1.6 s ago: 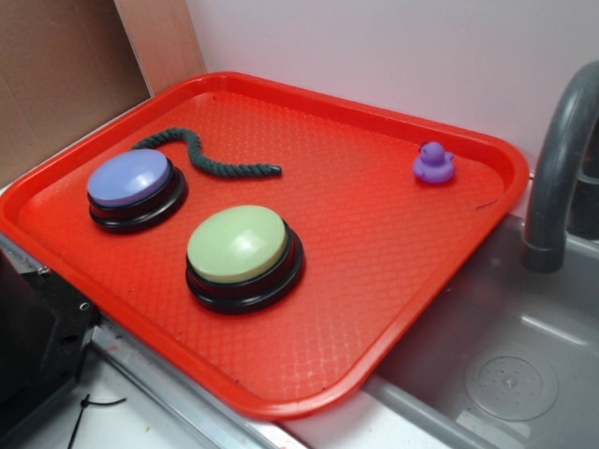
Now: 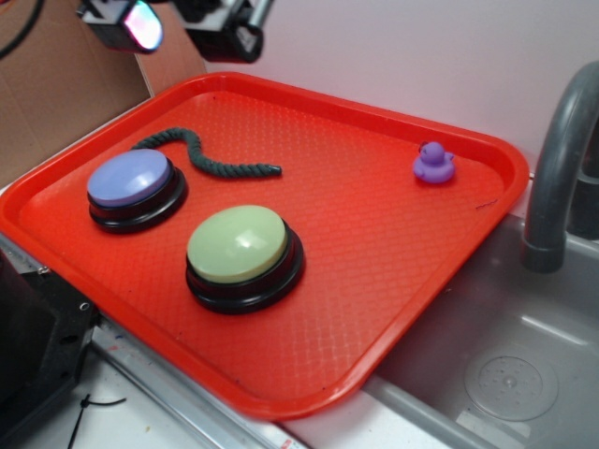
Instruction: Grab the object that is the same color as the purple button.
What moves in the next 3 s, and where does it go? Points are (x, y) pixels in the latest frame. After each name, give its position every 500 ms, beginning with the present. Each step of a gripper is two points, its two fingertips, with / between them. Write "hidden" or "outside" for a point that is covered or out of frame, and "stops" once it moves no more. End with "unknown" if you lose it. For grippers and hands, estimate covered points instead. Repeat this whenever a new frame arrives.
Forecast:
purple rubber duck: (434, 165) (434, 165) (434, 165) (434, 165) (430, 166) (423, 168) (374, 132)
robot's right gripper: (171, 55)/(249, 60) (279, 99)/(355, 107) (354, 120)/(428, 134) (392, 141)/(463, 159) (410, 157)/(478, 176) (412, 165)/(463, 178) (353, 125)/(404, 141)

